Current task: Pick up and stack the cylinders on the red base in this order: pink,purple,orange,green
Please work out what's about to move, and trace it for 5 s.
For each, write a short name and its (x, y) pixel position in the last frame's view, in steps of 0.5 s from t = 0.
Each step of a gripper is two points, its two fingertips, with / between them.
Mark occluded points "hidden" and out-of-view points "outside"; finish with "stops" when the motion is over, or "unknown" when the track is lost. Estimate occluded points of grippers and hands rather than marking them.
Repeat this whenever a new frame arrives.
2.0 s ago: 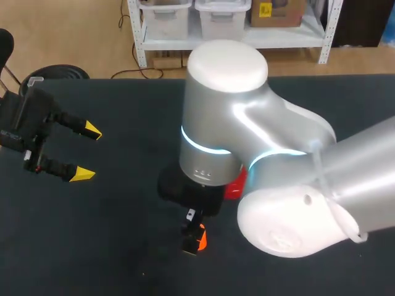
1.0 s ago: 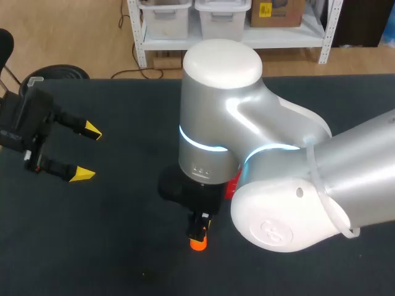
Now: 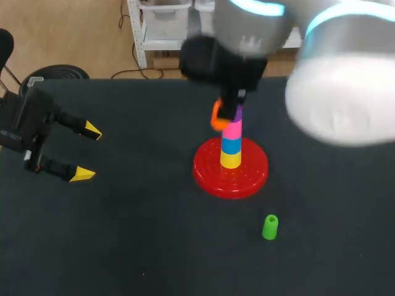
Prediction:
orange cylinder: (220, 115) (234, 69) (236, 75) (237, 82) (235, 83) (233, 85) (233, 85) (235, 86) (235, 88) (235, 91) (234, 91)
robot's right gripper: (223, 115)/(225, 101) (237, 67)/(239, 55) (239, 76)/(241, 66) (239, 83)/(241, 74) (237, 83)/(238, 75) (233, 82)/(235, 73) (235, 86)/(237, 77) (237, 86)/(238, 77) (237, 88)/(238, 79) (237, 91)/(238, 82) (236, 92)/(237, 83)

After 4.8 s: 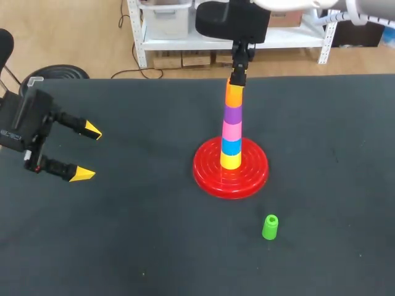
robot's right gripper: (236, 93)/(238, 84) (234, 91)/(237, 72) (242, 121)/(250, 88) (251, 184)/(265, 149) (256, 230)/(276, 197) (264, 240)/(286, 210) (266, 238)/(286, 208) (262, 235)/(282, 207) (261, 236)/(280, 209) (261, 236)/(277, 214) (269, 231)/(275, 223)

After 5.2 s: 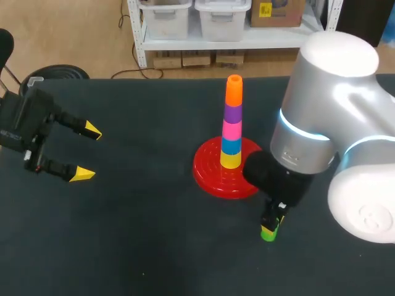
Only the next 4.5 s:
green cylinder: (270, 229) (271, 187) (271, 105) (260, 67) (249, 62) (241, 62) (237, 63) (236, 68) (235, 71) (235, 73)
robot's right gripper: (269, 230)/(275, 222) (269, 190)/(275, 181) (270, 102)/(275, 92) (259, 70)/(264, 59) (248, 64)/(252, 54) (239, 65)/(242, 55) (237, 67)/(240, 57) (236, 71)/(239, 62) (235, 75)/(237, 66) (234, 74)/(236, 66)

